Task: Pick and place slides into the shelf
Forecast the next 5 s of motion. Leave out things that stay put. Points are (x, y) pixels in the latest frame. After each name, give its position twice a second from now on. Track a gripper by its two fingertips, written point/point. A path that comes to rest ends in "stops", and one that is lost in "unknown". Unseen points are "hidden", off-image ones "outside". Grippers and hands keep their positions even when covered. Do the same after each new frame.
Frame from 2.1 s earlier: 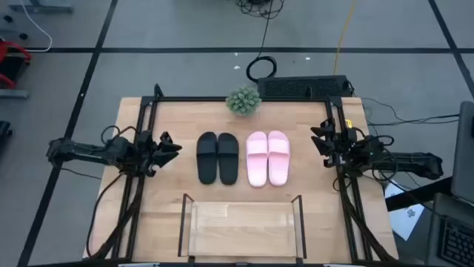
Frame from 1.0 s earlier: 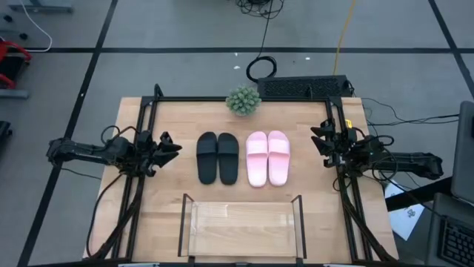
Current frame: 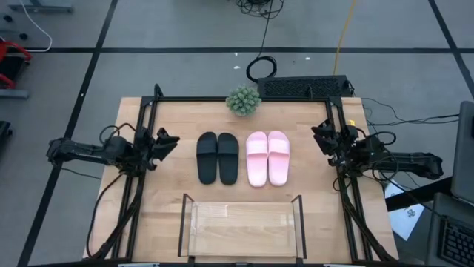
robot's left gripper: (180, 139)/(177, 144) (156, 117)/(154, 124) (173, 127)/(177, 134) (185, 128)/(187, 135) (194, 129)/(195, 135) (200, 144)/(201, 150) (202, 135)/(201, 140) (200, 139)/(200, 142) (207, 135)/(208, 138) (202, 138)/(204, 140) (203, 142)/(206, 145)
robot's right gripper: (315, 136)/(313, 129) (330, 126)/(326, 115) (268, 130)/(271, 122) (264, 126)/(266, 119) (266, 124)/(267, 117) (266, 124)/(267, 117) (265, 124)/(267, 117) (265, 124)/(267, 117) (262, 120)/(263, 113) stops

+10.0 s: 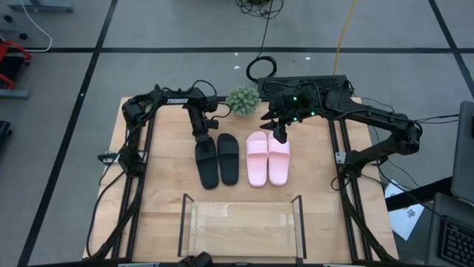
black slide sandal: (207, 162) (206, 165) (205, 158) (204, 141) (201, 132) (200, 146) (198, 177) (197, 195) (204, 204) (206, 206) (206, 211)
robot's left gripper: (205, 150)/(206, 152) (206, 152)/(206, 152) (203, 146)/(203, 146) (205, 131)/(205, 131) (197, 121)/(197, 121) (196, 135)/(196, 135) (189, 174)/(189, 174) (194, 185)/(194, 185) (201, 191)/(201, 191) (202, 193)/(202, 193) (207, 195)/(207, 195)
robot's right gripper: (260, 126)/(260, 119) (260, 126)/(260, 119) (260, 126)/(260, 119) (260, 126)/(260, 119) (260, 126)/(260, 119) (260, 126)/(260, 119) (259, 126)/(261, 120) (256, 123)/(258, 116) (256, 123)/(258, 116) (258, 120)/(260, 113) (260, 117)/(262, 110)

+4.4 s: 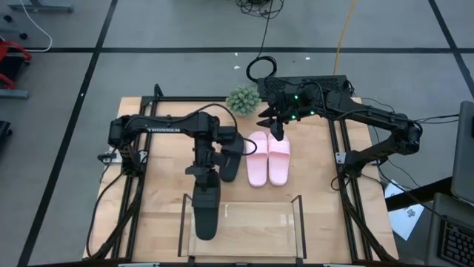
black slide sandal: (206, 205) (206, 210) (206, 215) (206, 220) (205, 224) stops
robot's left gripper: (204, 192)/(204, 192) (206, 195)/(206, 195) (205, 201)/(205, 201) (204, 209)/(204, 209) (204, 213)/(204, 213) (204, 212)/(204, 212) (205, 210)/(204, 210) (204, 208)/(204, 209) (204, 206)/(204, 210) (204, 207)/(204, 210) (204, 210)/(203, 214)

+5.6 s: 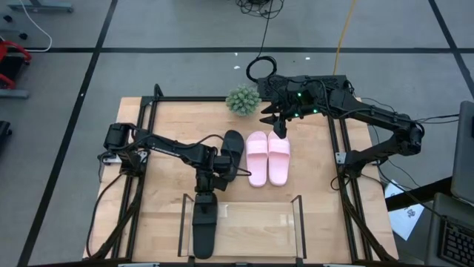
robot's left gripper: (205, 211)/(205, 214) (207, 208)/(207, 211) (206, 204)/(207, 208) (207, 196)/(207, 199) (215, 152)/(217, 155) (227, 132)/(230, 134) (219, 139)/(223, 143) (217, 117)/(221, 119) (214, 124)/(216, 127) (226, 135)/(226, 138) (231, 131)/(231, 135)

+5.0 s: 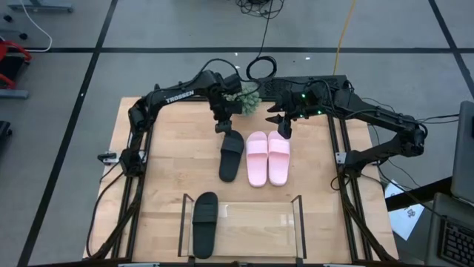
robot's left gripper: (231, 131)/(231, 135) (229, 138)/(230, 141) (225, 140)/(228, 144) (222, 142)/(226, 147) (220, 150)/(224, 154) (222, 147)/(227, 151) (217, 149)/(222, 153) (222, 150)/(227, 154) (225, 147)/(230, 151) stops

